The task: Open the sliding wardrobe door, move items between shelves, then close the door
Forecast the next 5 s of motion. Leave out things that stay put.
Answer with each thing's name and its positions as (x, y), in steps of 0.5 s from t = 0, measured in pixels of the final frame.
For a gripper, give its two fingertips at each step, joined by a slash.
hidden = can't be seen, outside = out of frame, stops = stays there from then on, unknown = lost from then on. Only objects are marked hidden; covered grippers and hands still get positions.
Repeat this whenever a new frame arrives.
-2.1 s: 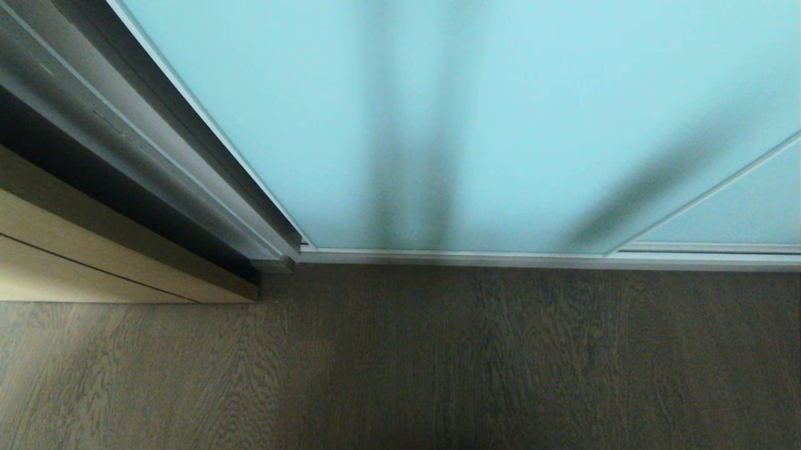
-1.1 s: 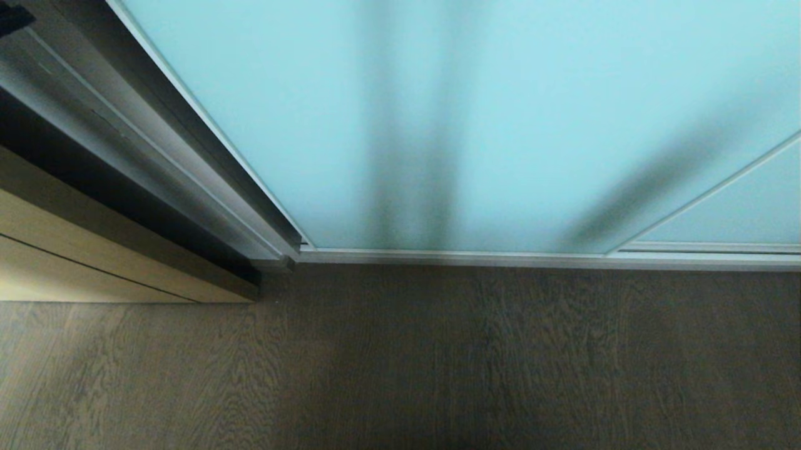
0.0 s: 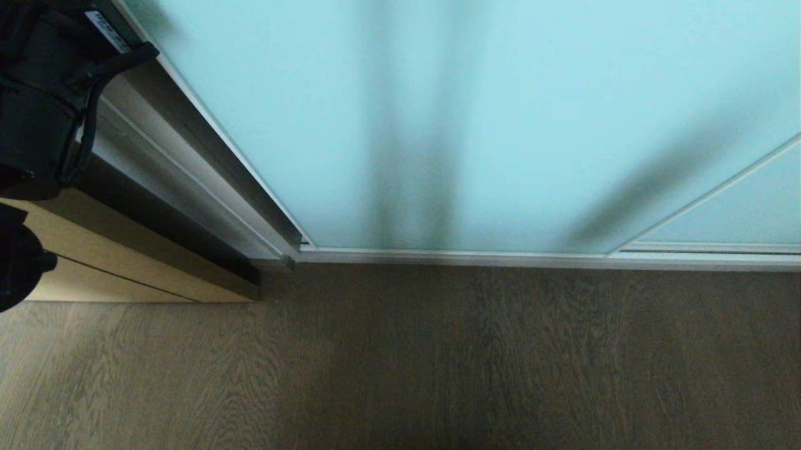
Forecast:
light blue sliding wardrobe door: (486, 117) (513, 119) (541, 121) (572, 124) (603, 127) (634, 131) (653, 136) (671, 143) (686, 151) (697, 159) (703, 164)
robot's left gripper: outside outside (232, 13)/(234, 13) (317, 35)/(318, 34) (383, 40)/(384, 40) (410, 50)/(411, 50) (400, 37)/(401, 37) (385, 23)/(386, 22) outside (58, 58)/(60, 59) outside

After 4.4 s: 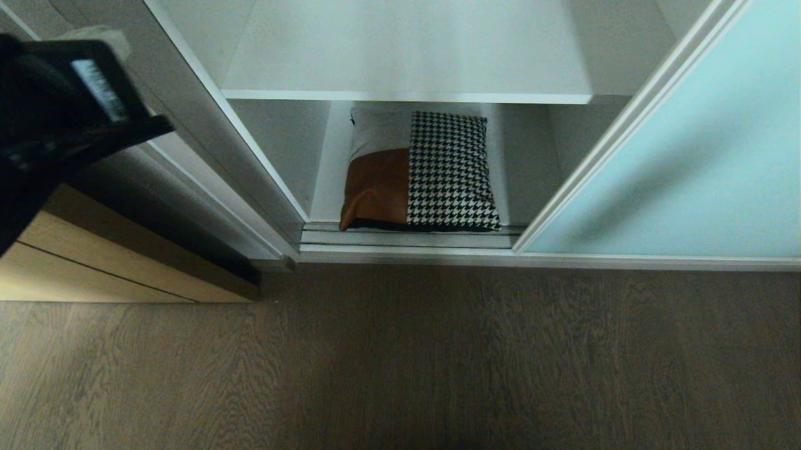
light blue sliding wardrobe door: (696, 157) (702, 163) (708, 168) (713, 173) stops
robot's left gripper: (111, 29)/(113, 29) outside outside outside outside outside stops

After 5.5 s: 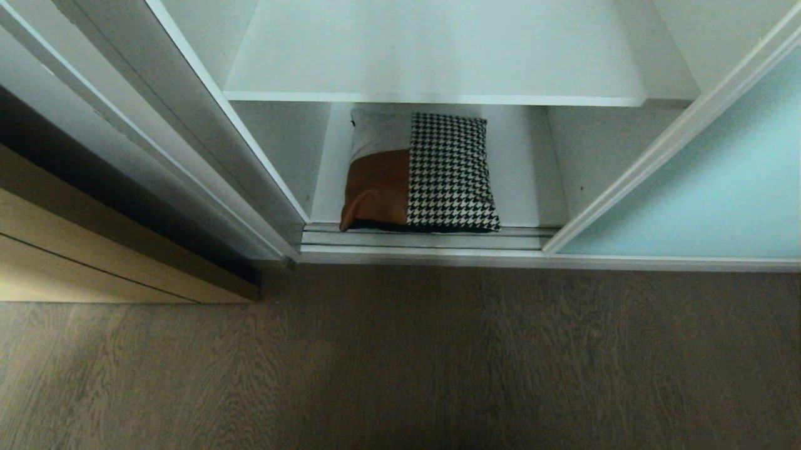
light blue sliding wardrobe door: (715, 175) (715, 175) (715, 175) (715, 175) (715, 175) (715, 176) (721, 181) (727, 194) (732, 204) stops
robot's right gripper: outside outside (768, 163)/(768, 163) (702, 113)/(703, 114) (687, 92)/(688, 92) (690, 87)/(691, 87) (709, 81)/(711, 81) (724, 132)/(725, 132) outside outside outside

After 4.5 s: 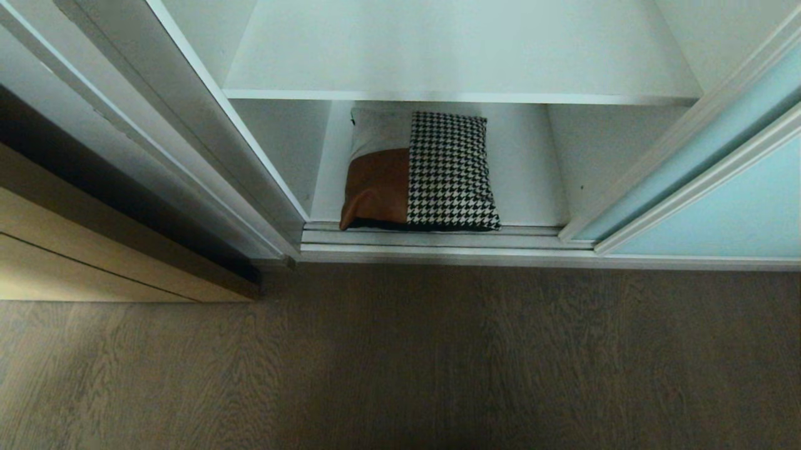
light blue sliding wardrobe door: (735, 206) (735, 206) (735, 206) (735, 206) (735, 206) (735, 206) (735, 206) (735, 206) (737, 200) (740, 191) (742, 188)

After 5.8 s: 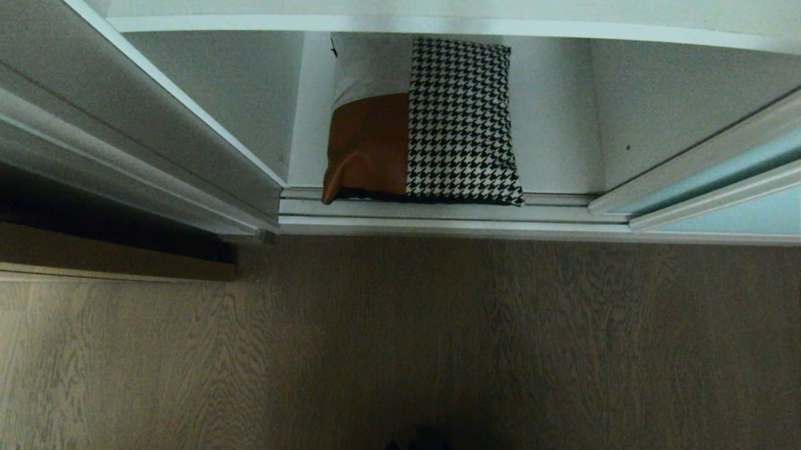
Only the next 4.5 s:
light blue sliding wardrobe door: (745, 209) (738, 246) (733, 274) stops
robot's right gripper: outside outside outside outside outside outside (769, 405)/(770, 404) (673, 357)/(674, 357) (622, 330)/(623, 331) (601, 314)/(602, 314)

